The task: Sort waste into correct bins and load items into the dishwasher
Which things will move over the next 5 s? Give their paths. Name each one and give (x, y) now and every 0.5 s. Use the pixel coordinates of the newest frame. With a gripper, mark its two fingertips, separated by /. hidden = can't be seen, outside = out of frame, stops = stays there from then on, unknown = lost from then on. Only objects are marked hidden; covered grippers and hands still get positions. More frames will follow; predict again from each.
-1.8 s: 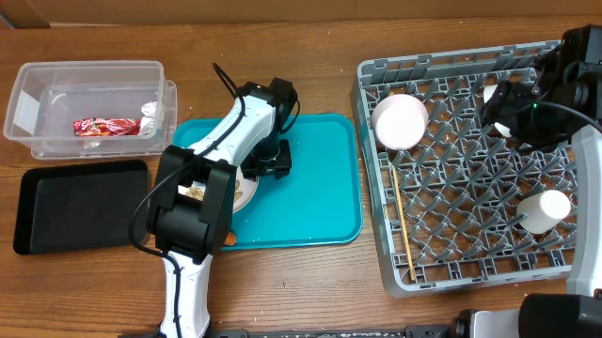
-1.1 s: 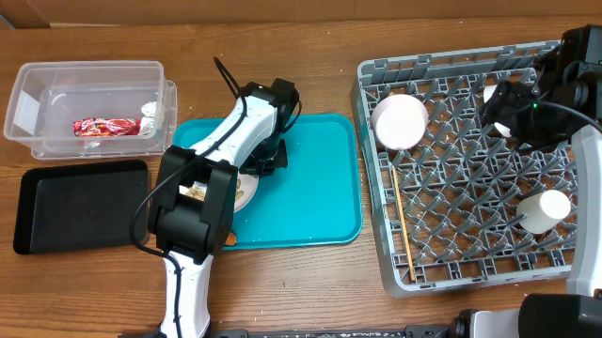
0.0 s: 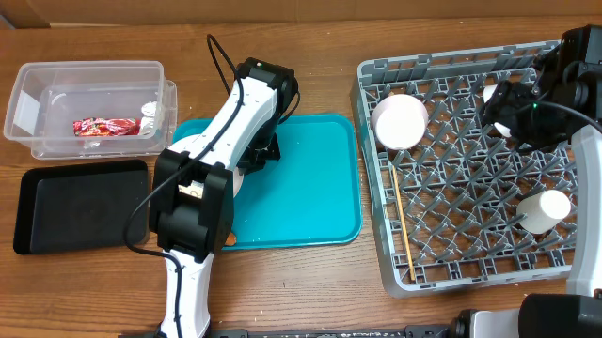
pale pink plate: (201, 175) (197, 178) (196, 182) (149, 195) (120, 192) (101, 177) (104, 183) (97, 183) (95, 178) (96, 174) (96, 171)
rice and peanut scraps: (198, 191) (194, 198) (195, 202) (152, 212) (123, 209) (104, 198) (105, 214) stops
robot's left gripper: (242, 174)/(242, 174) (244, 177)/(244, 177) (243, 180)/(243, 180) (191, 199)/(191, 199) (172, 169)/(172, 169) (146, 157)/(147, 157) (136, 171)/(136, 171) (109, 169)/(109, 169) (102, 169)/(102, 168) stops

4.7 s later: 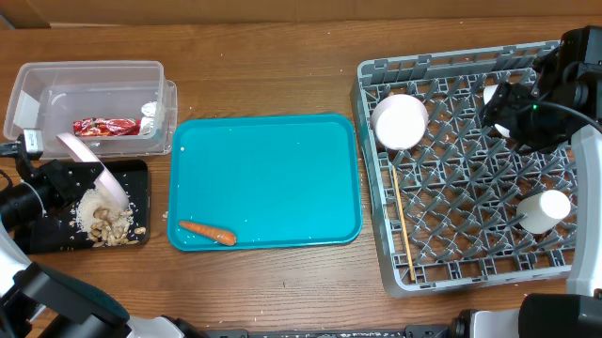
pale pink plate: (93, 172) (98, 170) (150, 161) (266, 142) (274, 166) (276, 171) (276, 171) (273, 177) (322, 121) (422, 53) (459, 99)
robot's left gripper: (101, 165)/(101, 165) (103, 165)/(103, 164) (164, 155)/(164, 155) (288, 144)/(288, 144) (302, 175)/(324, 176) (195, 148)/(229, 135) (102, 179)/(139, 144) (101, 178)/(138, 144) stops
robot's right gripper: (482, 115)/(517, 132) (482, 115)/(517, 132) (482, 114)/(517, 131) (483, 112)/(517, 128) (482, 112)/(517, 129) (416, 94)/(453, 100) (310, 137)/(345, 131) (308, 174)/(325, 173) (340, 144)/(340, 144) (531, 63)/(531, 63) (511, 122)/(511, 122)

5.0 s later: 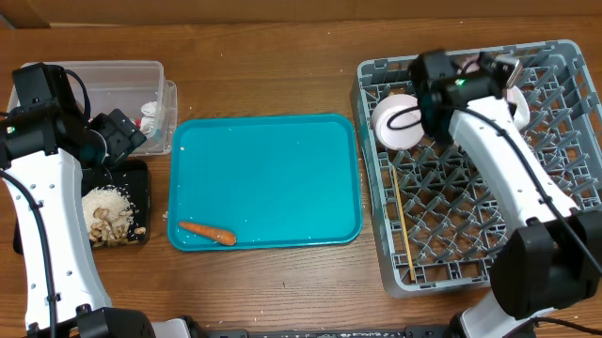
pale pink plate: (459, 99) (438, 118) (438, 124) stops
orange carrot: (208, 233) (208, 233) (208, 233) (208, 233) (208, 233) (208, 233) (208, 233) (208, 233) (209, 231) (212, 223) (186, 216)
robot's left gripper: (100, 174)/(137, 140) (100, 174)/(137, 140) (99, 175)/(137, 140) (95, 180)/(135, 145) (72, 201)/(110, 161) (93, 191)/(128, 155) (172, 188)/(215, 162) (199, 235)/(233, 203) (211, 237)/(236, 210) (221, 225)/(227, 219) (198, 214)/(202, 208)
robot's right gripper: (511, 122)/(511, 122) (429, 135)/(460, 141) (363, 97)/(409, 100) (271, 186)/(305, 167) (241, 221)/(270, 196) (271, 190)/(304, 172) (436, 77)/(484, 87) (483, 81)/(528, 101) stops

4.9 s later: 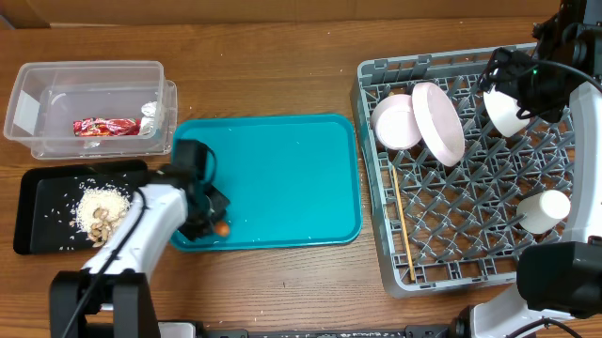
orange carrot: (202, 223) (123, 192) (118, 206) (119, 216) hidden hidden hidden (119, 216) stops
robot's left gripper: (210, 224)/(215, 219) (123, 200)/(127, 193) (119, 213)/(124, 207) (117, 216)/(133, 196) (153, 195)/(191, 178) (156, 225)/(195, 210) (122, 243)/(181, 231) (132, 264)/(189, 251) stops
robot's right gripper: (480, 83)/(525, 103) (480, 83)/(525, 103) (480, 85)/(525, 104) (477, 81)/(523, 99) (407, 101)/(452, 103) (425, 124)/(473, 125) (433, 205)/(483, 204) (431, 207)/(481, 206) (444, 214)/(499, 210) (447, 225)/(507, 208) (432, 189)/(488, 175)

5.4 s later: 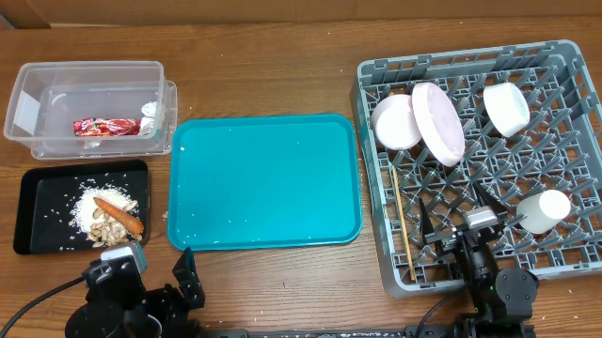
robot's left gripper: (132, 264)/(189, 251) (132, 264)/(189, 251) (132, 264)/(189, 251) (132, 264)/(189, 251) (132, 264)/(189, 251) (132, 263)/(189, 249) (137, 206)/(192, 199) (153, 201)/(203, 197) stops

